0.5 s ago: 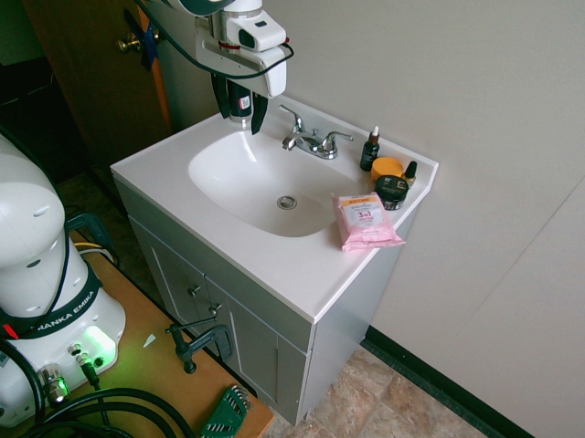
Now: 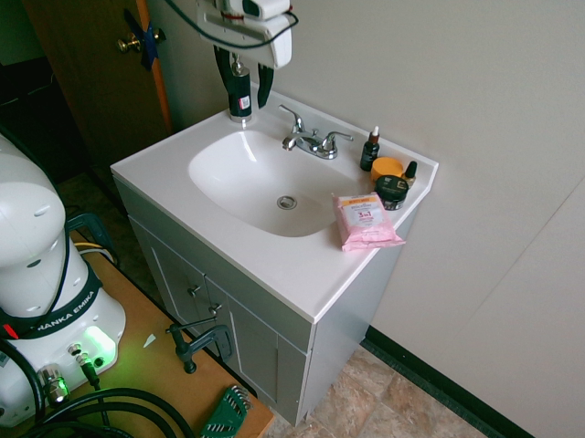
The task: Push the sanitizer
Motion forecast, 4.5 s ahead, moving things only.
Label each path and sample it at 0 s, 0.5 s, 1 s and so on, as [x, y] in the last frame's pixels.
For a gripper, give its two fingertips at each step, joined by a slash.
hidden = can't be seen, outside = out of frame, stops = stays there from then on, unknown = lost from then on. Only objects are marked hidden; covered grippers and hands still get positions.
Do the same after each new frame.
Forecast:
gripper: [263, 102]/[234, 89] [259, 42]/[228, 35] [249, 27]/[225, 23] [237, 29]/[224, 26] [236, 36]/[235, 35] [236, 43]/[236, 43] [236, 45]/[236, 45] [236, 48]/[236, 48] [239, 31]/[239, 31] [259, 54]/[259, 54]

